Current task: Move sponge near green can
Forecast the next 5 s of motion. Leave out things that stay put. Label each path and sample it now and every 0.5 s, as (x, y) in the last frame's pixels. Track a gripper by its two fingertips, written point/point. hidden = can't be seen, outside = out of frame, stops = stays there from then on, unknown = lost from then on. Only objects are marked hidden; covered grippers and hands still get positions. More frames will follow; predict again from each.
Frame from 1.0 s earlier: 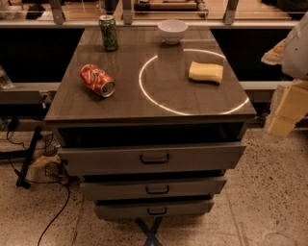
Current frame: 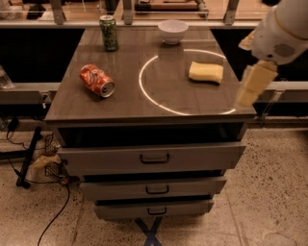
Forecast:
yellow sponge: (206, 73) (206, 73) (206, 73) (206, 73) (206, 73) (204, 73) (205, 72) (205, 72) (205, 72) (202, 65) (202, 66)
robot gripper with yellow fingers: (241, 106)/(240, 45) (218, 93)/(225, 44) (204, 86)/(213, 50) (201, 85)/(210, 59) (201, 83)/(208, 64) (201, 81)/(206, 67) (202, 79)/(206, 69) (202, 79)/(206, 69) (202, 79)/(206, 69) (199, 72)/(203, 62) (199, 74)/(203, 63)

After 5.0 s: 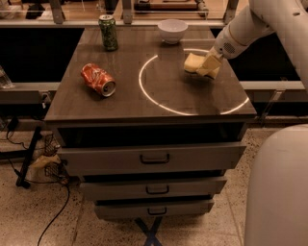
yellow sponge: (202, 66) (187, 61) (173, 56) (159, 50) (145, 41) (137, 41) (134, 45) (130, 47) (126, 49) (125, 51) (124, 54)
robot gripper with yellow fingers: (199, 74)/(203, 63) (184, 69)/(188, 59) (170, 64)/(174, 54) (156, 57)/(160, 47) (141, 48)/(146, 38) (132, 47)/(137, 39) (128, 51)/(134, 43) (125, 52)/(131, 44) (120, 54)/(126, 46) (137, 48)/(141, 40) (154, 41)/(157, 35)

